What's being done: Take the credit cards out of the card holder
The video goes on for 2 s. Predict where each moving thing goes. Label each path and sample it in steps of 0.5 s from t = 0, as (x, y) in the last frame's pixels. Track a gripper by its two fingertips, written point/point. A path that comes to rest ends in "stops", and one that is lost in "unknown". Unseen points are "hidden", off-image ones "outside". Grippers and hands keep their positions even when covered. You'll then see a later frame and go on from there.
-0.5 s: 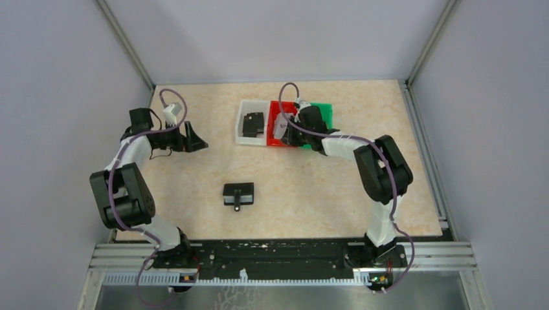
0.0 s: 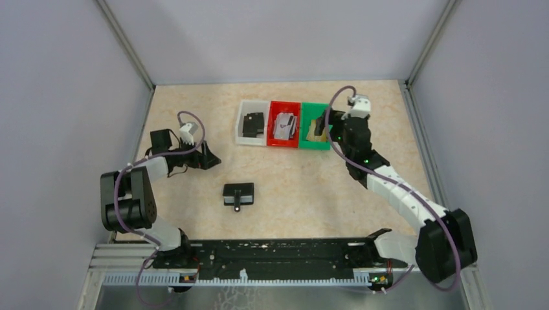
robot's left gripper: (205, 156)/(219, 160) (197, 147)/(215, 153) (191, 152)/(212, 156) (192, 146)/(213, 149) (192, 146)/(213, 149)
robot's right gripper: (317, 119)/(343, 122) (371, 147)/(396, 159) (364, 152)/(389, 159) (363, 146)/(388, 153) (362, 146)/(387, 153)

